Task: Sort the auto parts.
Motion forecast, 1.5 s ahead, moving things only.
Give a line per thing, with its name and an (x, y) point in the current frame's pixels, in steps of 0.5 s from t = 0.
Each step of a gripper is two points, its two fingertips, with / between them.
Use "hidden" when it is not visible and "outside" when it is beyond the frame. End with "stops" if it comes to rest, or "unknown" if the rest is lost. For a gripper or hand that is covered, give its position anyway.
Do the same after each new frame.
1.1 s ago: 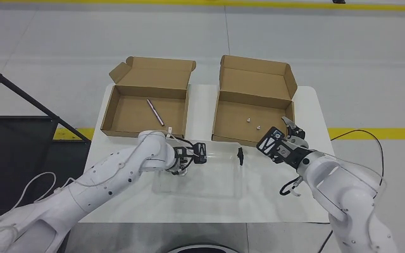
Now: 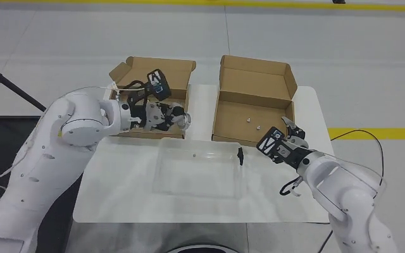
silver metal bearing ring: (184, 121) (156, 119) (134, 117) (139, 116)
robot's left gripper: (184, 114)/(185, 115) (132, 109)/(132, 109) (125, 116)/(126, 117) (130, 112)/(138, 115)

